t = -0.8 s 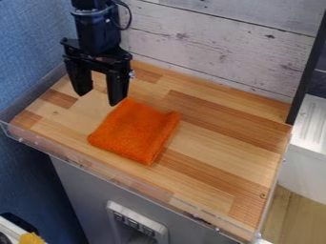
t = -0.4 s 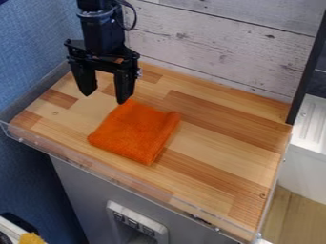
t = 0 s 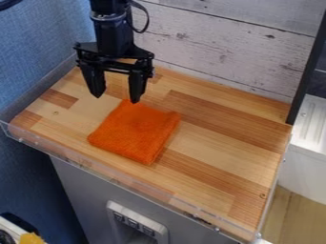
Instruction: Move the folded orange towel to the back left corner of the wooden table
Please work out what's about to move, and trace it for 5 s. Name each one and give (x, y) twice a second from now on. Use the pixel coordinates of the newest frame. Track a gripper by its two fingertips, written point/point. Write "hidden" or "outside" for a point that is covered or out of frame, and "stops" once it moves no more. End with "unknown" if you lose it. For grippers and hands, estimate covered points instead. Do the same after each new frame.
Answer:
folded orange towel: (135, 131) (135, 131) (135, 131) (135, 128) (135, 111) (135, 95) (128, 86) (118, 82) (112, 81) stops
black robot gripper: (99, 97)/(134, 102) (113, 111)/(138, 114) (127, 125)/(142, 126) (138, 132)/(144, 133) (137, 116)/(144, 117) (137, 100)/(143, 101) (128, 90)/(134, 91) (114, 85)/(123, 87) (112, 76)/(130, 81) (135, 70)/(163, 78) (152, 71)/(181, 79)

